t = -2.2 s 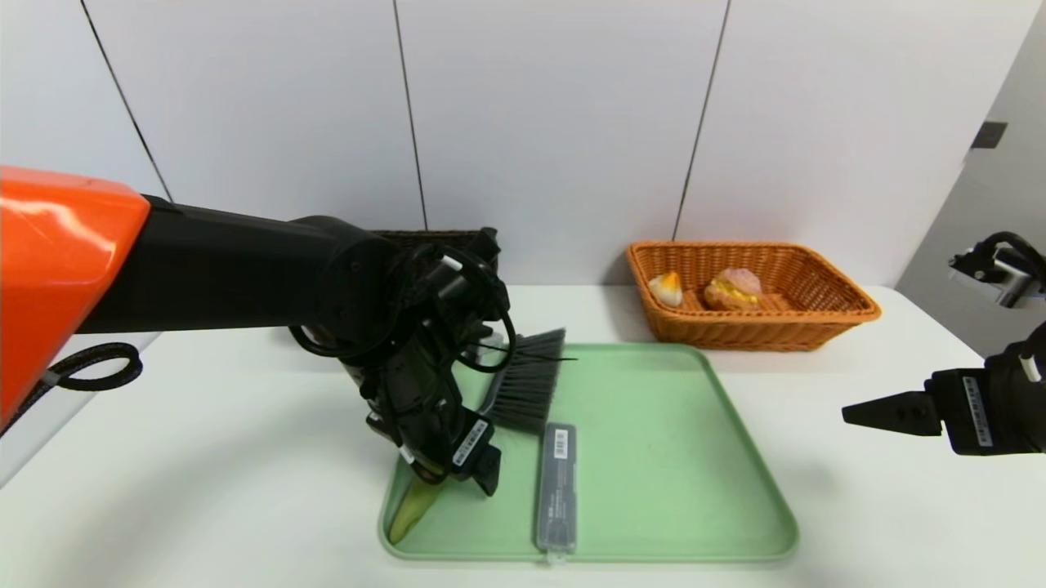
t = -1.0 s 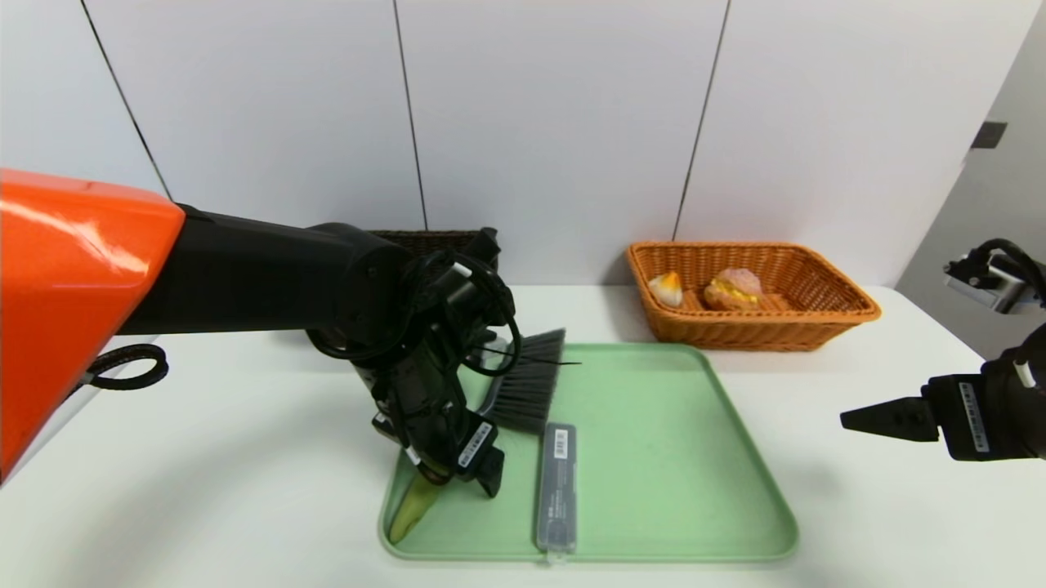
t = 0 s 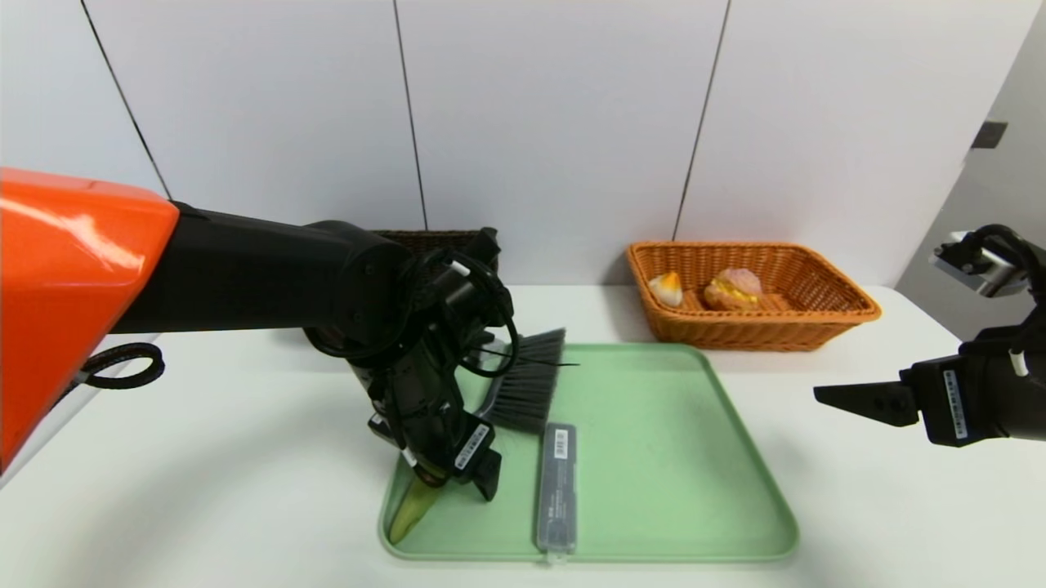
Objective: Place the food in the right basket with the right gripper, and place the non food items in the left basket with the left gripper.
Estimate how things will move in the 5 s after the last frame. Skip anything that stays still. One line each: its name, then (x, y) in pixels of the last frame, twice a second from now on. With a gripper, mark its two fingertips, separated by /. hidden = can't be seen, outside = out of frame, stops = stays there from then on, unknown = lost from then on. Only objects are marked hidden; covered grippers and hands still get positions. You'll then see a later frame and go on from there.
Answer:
brush with green handle: (489, 420) (491, 422) (494, 425) (503, 408) (511, 388) (504, 343) (492, 291) (414, 201) (320, 160) (293, 170) (301, 189)
robot's left gripper: (418, 449)/(490, 489) (435, 456)/(476, 480) (445, 467)/(461, 476) (457, 441)/(473, 450) (463, 420)/(480, 428) (466, 382)/(484, 390) (446, 340)/(466, 347) (355, 264)/(378, 268) (234, 197)/(254, 200) (220, 208)/(237, 213) (214, 212)/(226, 221)
robot's right gripper: (824, 397)/(903, 378) (828, 402)/(908, 382) (832, 405)/(912, 385) (836, 407)/(917, 387) (839, 412)/(920, 392) (839, 412)/(920, 392) (838, 409)/(919, 389) (838, 407)/(919, 388) (839, 414)/(921, 395) (841, 426)/(923, 408) (829, 414)/(910, 398)

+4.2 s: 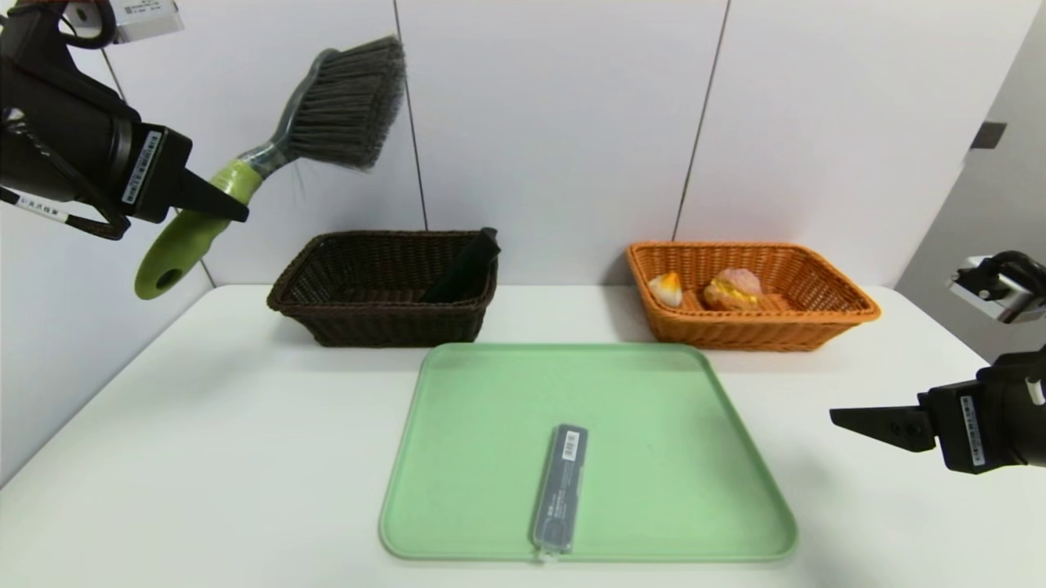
brush with green handle: (288, 158) (296, 178) (304, 197) (315, 216) (334, 229) (349, 232) (367, 241) (372, 251) (359, 267) (344, 283) (343, 284)
robot's left gripper: (219, 207)/(238, 212) (215, 202)/(230, 208) (221, 226)/(232, 236) (245, 245)/(253, 256) (260, 251)/(266, 263) (273, 237)/(278, 250) (295, 239)/(299, 253) (297, 246)/(301, 261) (300, 229)/(311, 272) (344, 192)/(384, 240) (412, 287)/(504, 300)
robot's right gripper: (840, 420)/(922, 401) (839, 427)/(921, 410) (825, 410)/(906, 396) (813, 407)/(891, 394) (808, 417)/(886, 403) (805, 420)/(883, 407) (807, 419)/(885, 407) (807, 419)/(886, 407) (811, 417)/(890, 406) (814, 415)/(893, 405) (827, 419)/(908, 409)

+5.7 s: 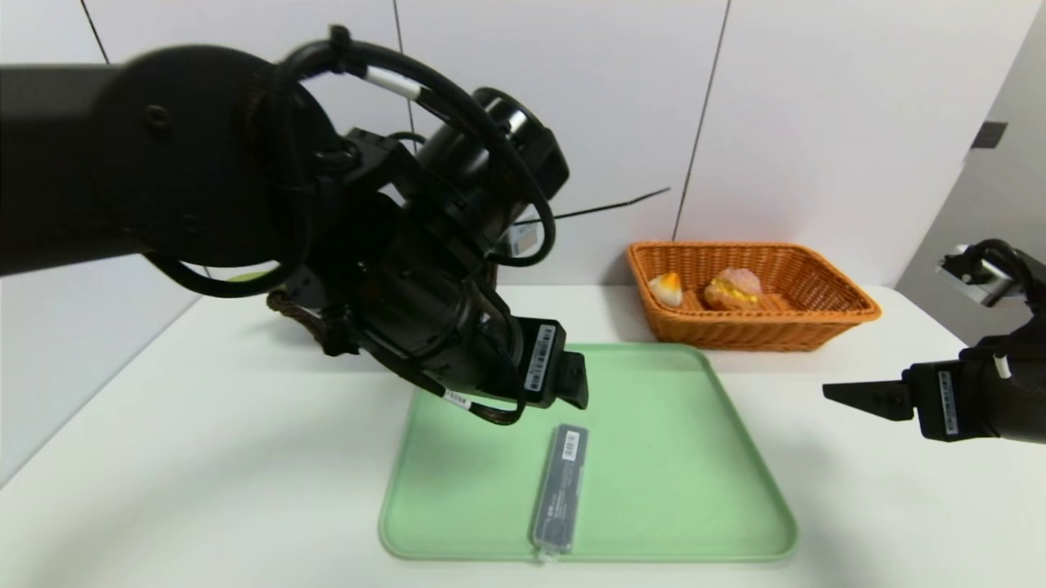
robot's left gripper: (478, 379)/(581, 397) (503, 402)/(599, 418) (512, 420)/(606, 439) (520, 435)/(613, 459) (520, 443)/(611, 469) (521, 448)/(609, 479) (522, 451)/(609, 482) (523, 454)/(610, 486) (526, 456)/(608, 487) (552, 469)/(578, 478) (552, 464)/(579, 474)
robot's right gripper: (832, 393)/(915, 383) (824, 355)/(906, 349) (818, 336)/(899, 330) (813, 347)/(894, 343) (813, 351)/(894, 347) (811, 353)/(893, 349) (809, 355)/(889, 350) (808, 354)/(889, 349) (805, 356)/(884, 351) stops

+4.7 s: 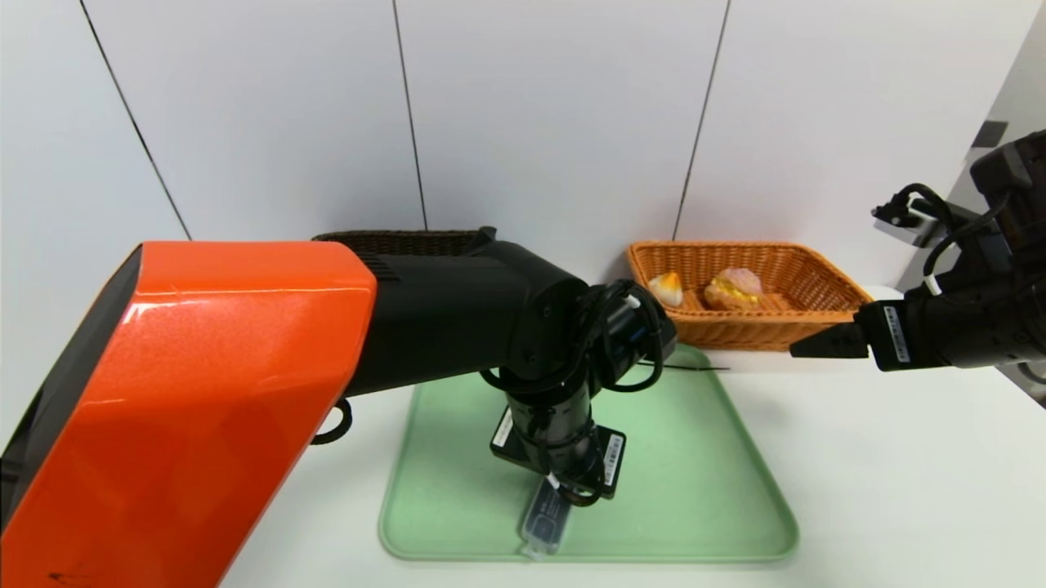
slim gray plastic case: (559, 488) (557, 454) (531, 370) (447, 254) (387, 237) (382, 255) (383, 269) (398, 279) (415, 289) stops
robot's left gripper: (552, 469)/(578, 479) (556, 446)/(583, 455) (537, 336)/(567, 342) (425, 226)/(452, 223) (371, 214)/(394, 209) (366, 235)/(387, 230) (371, 246)/(391, 243) (366, 256)/(398, 251) (347, 237)/(403, 231) (291, 181)/(375, 187) outside/(119, 261)
robot's right gripper: (800, 354)/(879, 348) (800, 356)/(879, 349) (801, 369)/(880, 361) (800, 374)/(879, 366) (799, 382)/(878, 375) (799, 386)/(877, 378) (796, 385)/(874, 378) (796, 388)/(874, 381) (795, 385)/(873, 378) (796, 336)/(874, 328) (900, 354)/(995, 343)

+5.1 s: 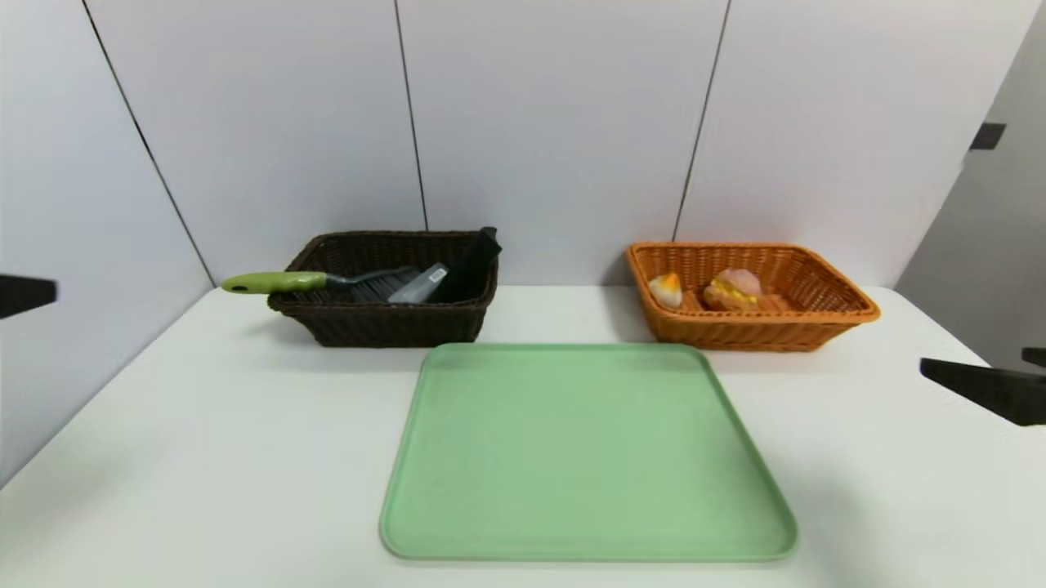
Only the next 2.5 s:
robot's left gripper: outside/(59, 282) outside outside outside outside outside
robot's right gripper: (925, 368)/(1023, 356) outside outside outside outside outside

